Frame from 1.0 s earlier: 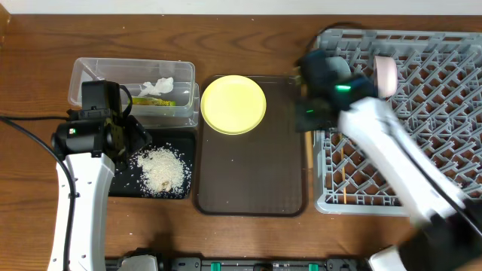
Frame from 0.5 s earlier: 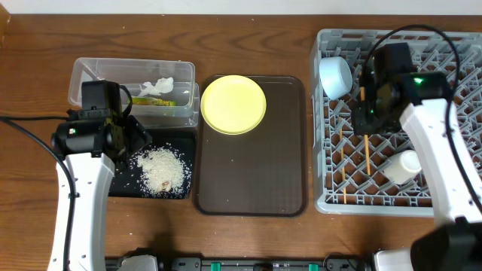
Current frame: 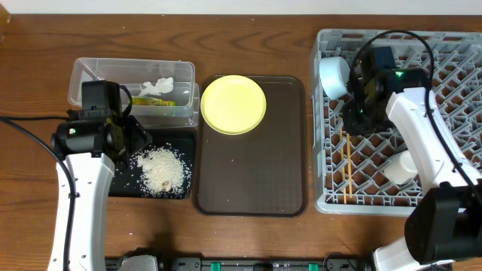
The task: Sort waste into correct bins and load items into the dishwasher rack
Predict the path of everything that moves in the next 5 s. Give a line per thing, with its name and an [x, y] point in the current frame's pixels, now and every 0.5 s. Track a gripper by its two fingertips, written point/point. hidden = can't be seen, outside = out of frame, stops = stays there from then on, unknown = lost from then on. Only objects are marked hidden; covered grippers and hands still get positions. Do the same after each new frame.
yellow plate: [233, 105] [233, 105] [252, 99] [273, 94] [317, 93] [378, 104] [374, 119] [366, 127] [364, 126] [364, 121] [364, 121]
robot's left gripper: [104, 163]/[135, 138] [104, 163]/[135, 138] [104, 163]/[135, 138] [104, 163]/[135, 138] [104, 163]/[135, 138] [104, 163]/[135, 138] [104, 163]/[135, 138] [106, 163]/[141, 137] [124, 165]/[160, 151] [126, 191]/[165, 175] [126, 194]/[162, 175]
robot's right gripper: [350, 127]/[362, 126] [287, 78]/[308, 73] [258, 116]/[275, 112] [272, 115]/[272, 115] [369, 75]/[369, 75] [424, 92]/[424, 92] [404, 104]/[416, 103] [378, 96]/[406, 102] [389, 127]/[412, 134] [382, 147]/[424, 158] [386, 152]/[429, 165]

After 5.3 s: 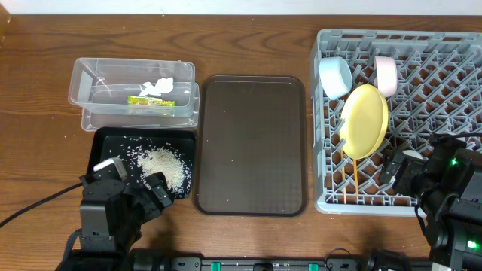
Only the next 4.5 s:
robot's left gripper: [126, 194]/[162, 175] [126, 194]/[162, 175] [126, 194]/[162, 175] [127, 194]/[162, 175] [127, 194]/[162, 175] [122, 192]/[159, 174] [126, 167]/[162, 157] [130, 156]/[169, 153] stops
robot's right gripper: [386, 152]/[429, 165] [385, 127]/[431, 134] [366, 147]/[409, 148] [355, 154]/[397, 153] stops

